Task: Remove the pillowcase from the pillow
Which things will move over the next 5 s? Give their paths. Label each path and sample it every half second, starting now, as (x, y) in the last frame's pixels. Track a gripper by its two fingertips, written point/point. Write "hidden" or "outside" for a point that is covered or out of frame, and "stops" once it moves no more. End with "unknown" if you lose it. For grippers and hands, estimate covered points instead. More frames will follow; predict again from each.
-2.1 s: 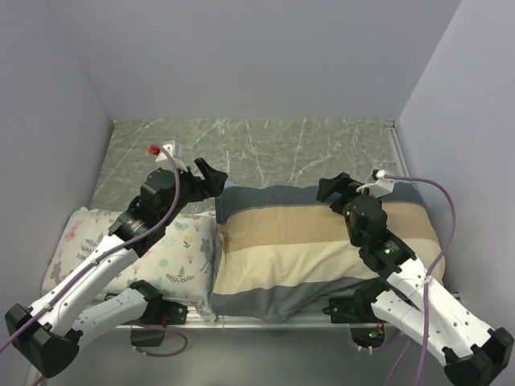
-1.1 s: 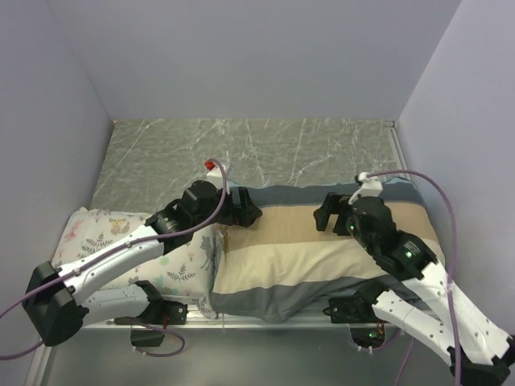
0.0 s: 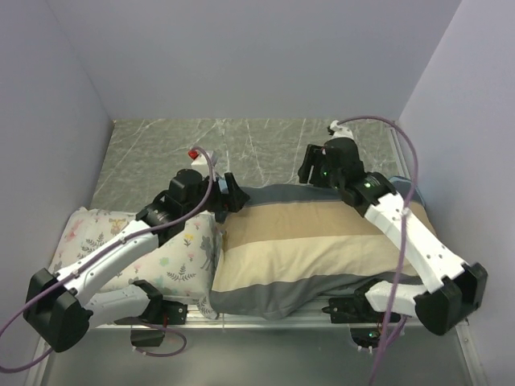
striped blue-grey pillowcase: (323, 244) (323, 242) (321, 238) (322, 231) (322, 231) (323, 227) (322, 215) (311, 202) (301, 192) (291, 188) (283, 167)
robot's left gripper: (225, 196)/(249, 197) (241, 208)/(259, 211) (255, 199)/(255, 199) (249, 159)/(262, 158) (250, 186)/(274, 191) (265, 201)/(265, 201) (266, 173)/(266, 173) (247, 159)/(247, 159) (239, 154)/(239, 154) (218, 125)/(244, 124) (219, 138)/(248, 141)
robot's right gripper: (299, 172)/(318, 174) (310, 210)/(336, 212) (302, 202)/(302, 202) (283, 152)/(283, 152) (303, 150)/(329, 153) (303, 210)/(332, 211) (308, 218)/(337, 217) (303, 216)/(333, 212) (310, 195)/(310, 195) (282, 148)/(282, 148) (284, 129)/(284, 129)

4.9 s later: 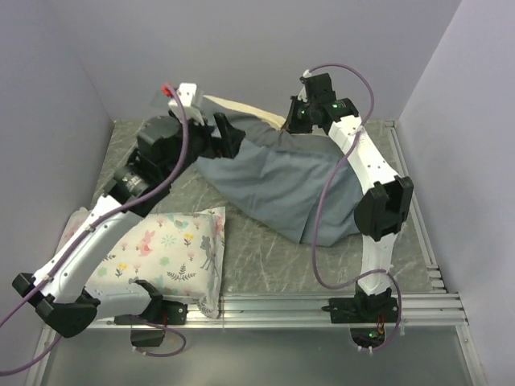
striped blue-grey pillowcase: (282, 169) (288, 156) (272, 166) (269, 167) (269, 167) (268, 168) (257, 170) (253, 169) stops
robot's left gripper: (215, 127)/(245, 131) (239, 166)/(265, 169) (249, 157)/(249, 157) (251, 150)/(251, 150) (240, 146)/(241, 146) (239, 146)/(240, 146) (195, 146)/(203, 143) (253, 150)/(277, 153) (263, 172)/(268, 173) (266, 171)/(266, 171) (258, 166)/(258, 166)
robot's right gripper: (282, 131)/(282, 131) (290, 122)/(290, 122) (277, 135)/(277, 135) (275, 96)/(295, 103) (292, 166)/(316, 169) (303, 196)/(305, 196) (331, 194)/(331, 194) (320, 200)/(320, 200) (320, 201)/(320, 201) (283, 189)/(303, 188) (306, 216)/(307, 216)

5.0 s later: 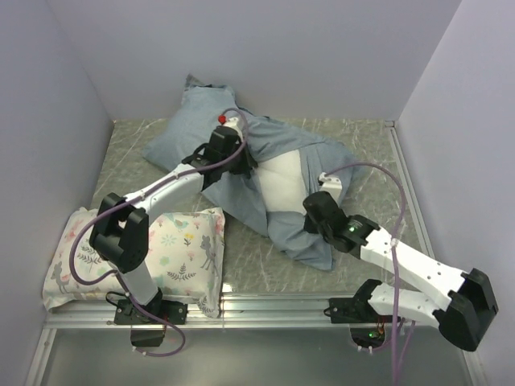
robot's left gripper: (256, 165)/(256, 165) (235, 150)/(235, 150) (239, 160)/(264, 157) (252, 180)/(278, 185) (266, 193)/(292, 204) (248, 188)/(255, 190) (221, 175)/(241, 177) (251, 172)/(279, 181) (264, 191)/(290, 201) (284, 184)/(284, 184) (270, 169)/(270, 169)
robot's right gripper: (308, 218)/(308, 218) (301, 232)/(301, 232) (297, 230)/(297, 230) (299, 228)/(299, 228) (301, 227)/(301, 227) (302, 226)/(302, 226) (303, 226)/(303, 226) (303, 226)/(303, 226) (303, 226)/(303, 226) (303, 224)/(303, 224) (304, 222)/(304, 222)

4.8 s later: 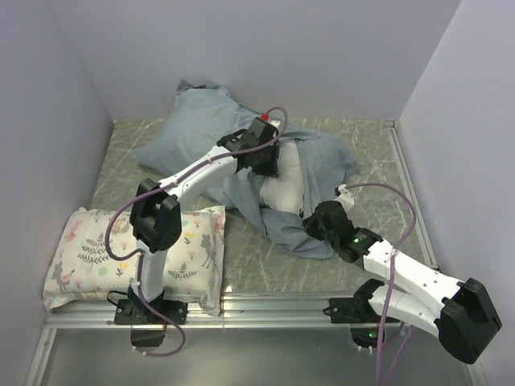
striped blue-grey pillowcase: (248, 164) (244, 162) (241, 163) (237, 168) (232, 173) (227, 174) (216, 175) (217, 179) (225, 178) (225, 168) (223, 168)
white pillow: (249, 162) (245, 159) (242, 162) (240, 168) (239, 174) (238, 178) (233, 177) (237, 170) (246, 162) stops
robot's left gripper: (276, 174)/(276, 174) (268, 162)/(268, 162) (257, 169)/(257, 169) (255, 190)/(255, 190) (255, 195)/(255, 195) (248, 193)/(248, 193) (238, 189)/(238, 189) (240, 166)/(240, 166) (258, 135)/(258, 135) (263, 135)/(263, 135) (282, 149)/(282, 149)
robot's right gripper: (304, 223)/(304, 223) (303, 220)/(303, 220) (307, 213)/(309, 215) (294, 201)/(311, 205) (291, 197)/(297, 198) (334, 185)/(335, 186) (298, 161)/(299, 162) (279, 150)/(281, 152) (300, 154)/(310, 165) (332, 135)/(343, 150) (294, 150)/(312, 158)

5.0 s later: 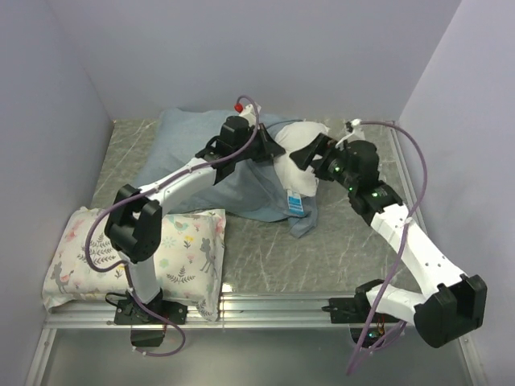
striped blue-grey pillowcase: (223, 168) (225, 166) (225, 166) (225, 166) (221, 161) (211, 163) (208, 167) (215, 170) (222, 169) (224, 167) (217, 170)
white pillow: (245, 161) (247, 161) (247, 161) (248, 159) (249, 151) (251, 149) (257, 160) (263, 168) (266, 169) (268, 170) (270, 163)
robot's left gripper: (284, 150)/(284, 150) (291, 153)/(291, 153) (289, 151)/(302, 149) (241, 149)/(265, 149) (229, 163)/(230, 163) (184, 149)/(184, 149) (179, 157)/(187, 152) (210, 92)/(233, 89) (245, 137)/(262, 139) (253, 140)/(253, 140) (214, 126)/(214, 126)
robot's right gripper: (292, 154)/(311, 161) (291, 172)/(314, 177) (304, 178)/(304, 178) (307, 172)/(307, 172) (307, 150)/(307, 150) (324, 133)/(324, 133) (325, 165)/(325, 165) (326, 185)/(337, 190) (323, 160)/(344, 169) (302, 158)/(314, 163) (314, 146)/(314, 146)

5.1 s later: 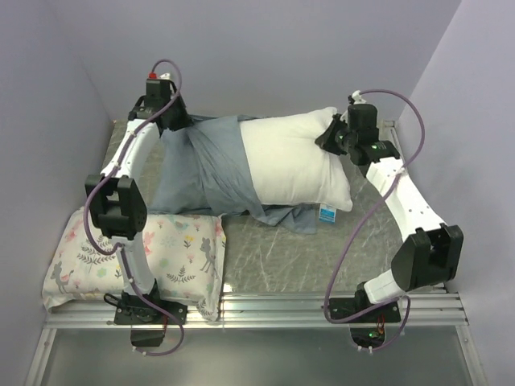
striped blue-grey pillowcase: (215, 170) (222, 171) (231, 172) (233, 170) (234, 169) (215, 167) (180, 180) (187, 177) (190, 176) (191, 174) (192, 166)
white pillow: (270, 162) (285, 164) (295, 171) (295, 171) (294, 168) (288, 158) (247, 182) (248, 191) (254, 191) (257, 178) (269, 167)
robot's left gripper: (192, 123)/(192, 123) (189, 125)/(193, 123) (197, 137)/(221, 134) (212, 184)/(236, 183) (228, 182)/(228, 182) (184, 153)/(184, 153) (164, 137)/(164, 137) (179, 133)/(179, 133) (182, 136)/(182, 136) (181, 136)/(183, 136) (173, 109)/(198, 107)
robot's right gripper: (319, 142)/(319, 142) (339, 147)/(339, 147) (343, 146)/(361, 156) (301, 163)/(326, 166) (297, 188)/(316, 188) (323, 148)/(323, 148) (353, 124)/(353, 124) (269, 188)/(293, 178) (238, 224)/(261, 203) (257, 199)/(257, 199) (277, 142)/(278, 142)

